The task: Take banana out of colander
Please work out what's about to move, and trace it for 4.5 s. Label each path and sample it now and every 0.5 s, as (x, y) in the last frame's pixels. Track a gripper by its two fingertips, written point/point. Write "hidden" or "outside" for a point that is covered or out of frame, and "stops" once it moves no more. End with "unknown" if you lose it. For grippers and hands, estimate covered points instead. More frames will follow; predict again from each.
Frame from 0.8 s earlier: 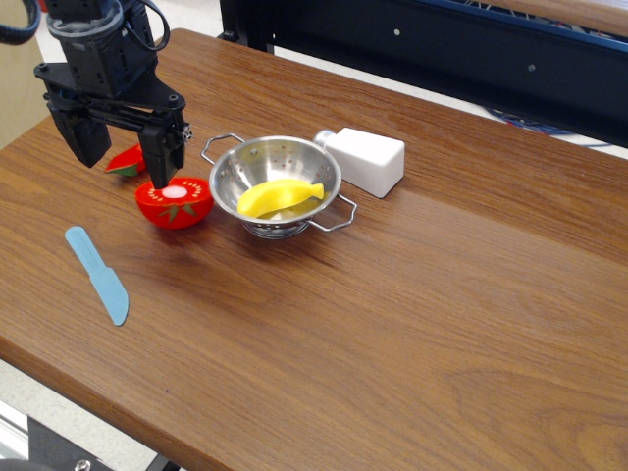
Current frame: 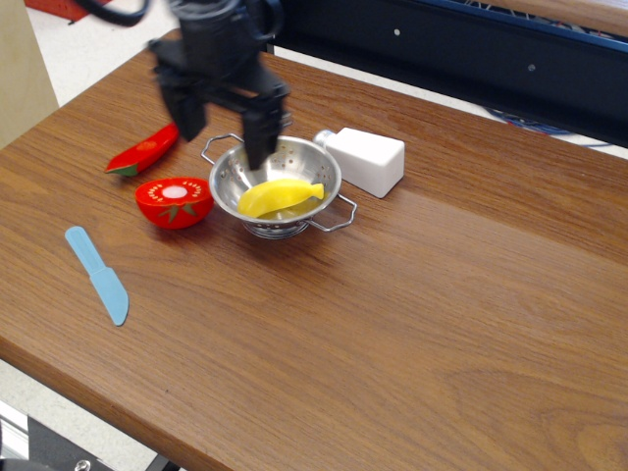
yellow toy banana: (280, 196) (280, 196) (280, 196) (280, 196) (284, 194) (257, 181) (249, 210) (277, 307) (299, 342) (302, 349)
black robot gripper: (190, 138)/(257, 168) (212, 155)/(273, 185) (234, 172)/(289, 203) (249, 191)/(296, 216) (260, 201)/(290, 218) (228, 185)/(260, 201) (216, 212)/(249, 231) (245, 304)/(276, 330) (261, 330)/(296, 365) (238, 288)/(292, 334)

